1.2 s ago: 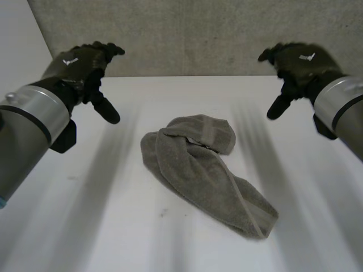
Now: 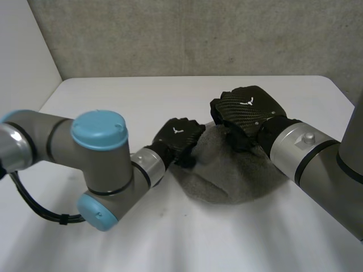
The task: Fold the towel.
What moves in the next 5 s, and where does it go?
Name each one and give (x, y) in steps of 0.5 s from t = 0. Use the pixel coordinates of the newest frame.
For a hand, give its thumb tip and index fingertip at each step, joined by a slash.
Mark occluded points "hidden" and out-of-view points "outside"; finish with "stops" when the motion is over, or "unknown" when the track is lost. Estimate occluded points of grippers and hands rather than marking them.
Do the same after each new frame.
gray towel: (226, 165) (184, 57) (152, 177) (160, 178) (179, 176) (192, 176) (194, 172) (187, 163) (177, 160) (175, 166) (177, 165)
left robot hand: (191, 163)/(202, 131) (145, 20)/(145, 5) (164, 205)/(173, 184) (135, 173)/(153, 127) (159, 174)/(180, 137) (178, 171)/(197, 139) (188, 148)/(198, 129) (162, 158)/(169, 143) (132, 188)/(141, 164) (150, 194)/(166, 160) (174, 174)/(192, 145)
right robot hand: (228, 136)/(218, 122) (233, 20)/(228, 3) (214, 172)/(201, 160) (221, 166)/(210, 154) (227, 132)/(214, 116) (228, 129)/(215, 113) (225, 125)/(212, 110) (209, 146)/(196, 133) (204, 183)/(181, 164) (236, 203)/(205, 164) (255, 194)/(235, 151)

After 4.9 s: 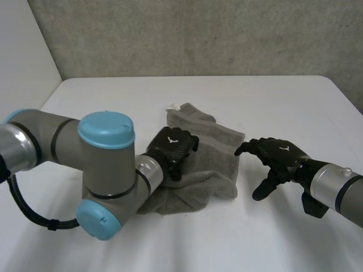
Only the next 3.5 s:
gray towel: (179, 166) (169, 159) (158, 153) (151, 144) (155, 129) (159, 113) (184, 139) (208, 165)
left robot hand: (176, 178)/(195, 148) (163, 156)/(179, 133) (150, 135)/(163, 118) (136, 113)/(147, 101) (123, 89)/(132, 76) (111, 65)/(116, 51) (137, 113)/(152, 93) (163, 161)/(189, 135)
right robot hand: (257, 196)/(237, 153) (245, 184)/(228, 142) (233, 171)/(218, 131) (227, 153)/(214, 116) (240, 112)/(230, 87) (254, 70)/(246, 57) (255, 102)/(245, 89) (257, 133)/(243, 121)

